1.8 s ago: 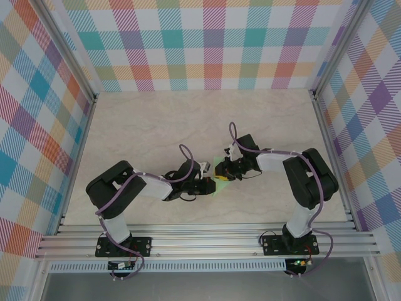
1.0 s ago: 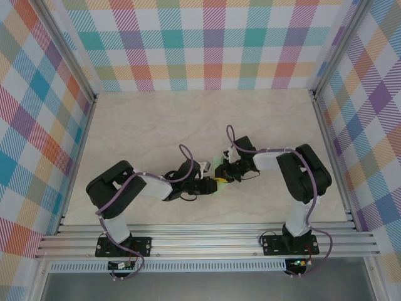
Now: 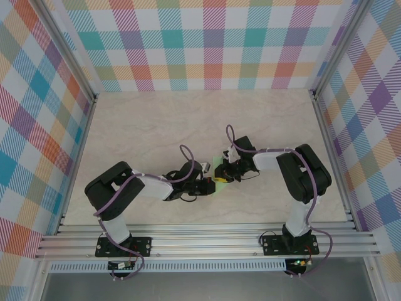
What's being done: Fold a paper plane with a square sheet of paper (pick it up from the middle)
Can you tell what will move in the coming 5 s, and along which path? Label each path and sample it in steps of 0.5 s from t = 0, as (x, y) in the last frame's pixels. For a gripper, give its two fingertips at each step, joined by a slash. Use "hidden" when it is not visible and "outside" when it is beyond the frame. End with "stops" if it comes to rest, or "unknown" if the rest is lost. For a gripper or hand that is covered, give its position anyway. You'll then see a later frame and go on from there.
robot's left gripper: (215, 188)/(215, 188) (212, 189)/(213, 189) (211, 189)/(211, 189) (207, 190)/(209, 190) (207, 187)/(209, 186) (213, 187)/(215, 187) (210, 191)/(212, 191) (205, 193)/(207, 193) (213, 189)/(216, 188) (207, 197)/(209, 196) (207, 191)/(210, 190)

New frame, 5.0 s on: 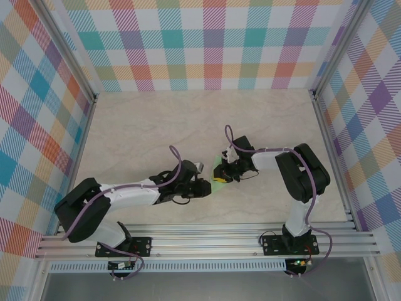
robot's left gripper: (207, 190)/(211, 190) (216, 189)/(218, 189) (213, 189)/(216, 189) (213, 189)/(213, 189) (212, 189)/(212, 189) (212, 190)/(212, 190) (212, 189)/(212, 189) (212, 189)/(212, 189) (212, 190)/(212, 190) (206, 184)/(211, 184) (208, 177)/(211, 177)
robot's right gripper: (213, 178)/(215, 179) (213, 178)/(215, 179) (213, 178)/(215, 179) (213, 178)/(215, 179) (215, 173)/(217, 174) (220, 163)/(222, 165) (225, 153)/(227, 155) (219, 165)/(222, 167) (226, 154)/(228, 156) (230, 143)/(235, 145) (232, 174)/(240, 179)

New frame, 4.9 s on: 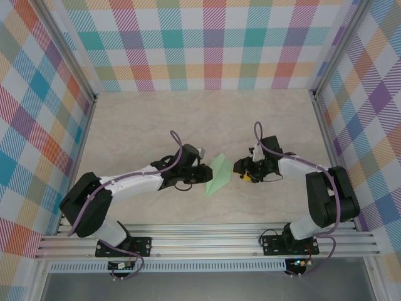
robot's left gripper: (208, 175)/(211, 175) (209, 179)/(212, 179) (207, 177)/(210, 176) (206, 178)/(209, 178) (205, 183)/(208, 183) (207, 183)/(209, 183) (207, 183)/(210, 183) (195, 172)/(201, 171) (181, 175)/(187, 174) (171, 174)/(178, 172) (167, 176)/(174, 173)
robot's right gripper: (233, 171)/(240, 176) (231, 175)/(239, 181) (231, 177)/(238, 183) (230, 177)/(238, 183) (228, 178)/(235, 183) (218, 173)/(220, 175) (214, 174)/(216, 176) (214, 175)/(216, 176) (214, 175)/(216, 176) (212, 174)/(214, 175) (210, 173)/(212, 174)

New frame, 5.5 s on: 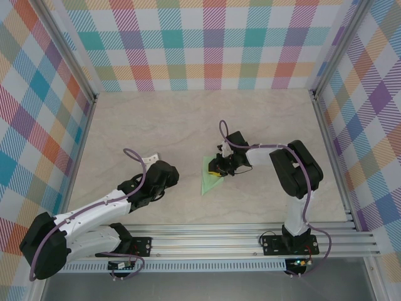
robot's left gripper: (167, 174)/(174, 171) (167, 175)/(174, 172) (180, 177)/(186, 175) (201, 181)/(204, 180) (204, 182)/(207, 182) (205, 178)/(208, 178) (209, 183)/(212, 183) (208, 186)/(210, 186) (208, 186)/(211, 186) (209, 186)/(212, 186) (207, 179)/(210, 179)
robot's right gripper: (208, 172)/(210, 174) (206, 172)/(208, 173) (205, 172)/(207, 173) (205, 172)/(207, 173) (209, 175)/(213, 176) (210, 172)/(217, 174) (222, 174)/(228, 176) (219, 179)/(223, 180) (222, 183)/(225, 184) (220, 179)/(229, 183) (217, 179)/(227, 184)

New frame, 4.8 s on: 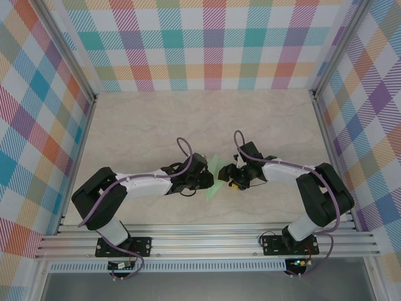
robot's left gripper: (208, 181)/(211, 180) (206, 181)/(209, 181) (206, 183)/(208, 183) (205, 185)/(207, 184) (205, 185)/(206, 184) (204, 185)/(206, 184) (204, 185)/(205, 184) stops
robot's right gripper: (219, 180)/(229, 185) (216, 179)/(225, 184) (214, 177)/(223, 183) (214, 177)/(222, 183) (214, 177)/(222, 183) (214, 177)/(222, 183) (214, 178)/(221, 183) (214, 178)/(220, 182) (211, 178)/(217, 182) (207, 178)/(213, 182) (210, 179)/(210, 179)

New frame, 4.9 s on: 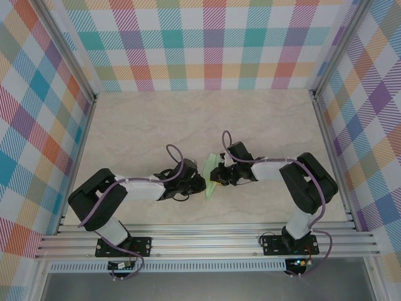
light green folded paper: (212, 174) (225, 162) (220, 171) (216, 180) (212, 187) (212, 187) (212, 187) (212, 187) (212, 187) (214, 187) (217, 187)
robot's left gripper: (202, 185)/(204, 185) (189, 174)/(193, 173) (161, 176)/(167, 174) (155, 178)/(161, 175) (156, 181)/(162, 177) (165, 180)/(171, 178) (177, 179)/(184, 177) (180, 180)/(186, 177) (182, 181)/(188, 179) (185, 181)/(191, 179) (191, 183)/(198, 181)
robot's right gripper: (209, 180)/(211, 181) (224, 167)/(224, 167) (236, 179)/(238, 178) (213, 192)/(221, 187) (198, 193)/(215, 187) (221, 189)/(227, 189) (220, 190)/(223, 190) (220, 194)/(222, 194) (216, 194)/(217, 194) (220, 194)/(221, 194) (226, 196)/(227, 196)

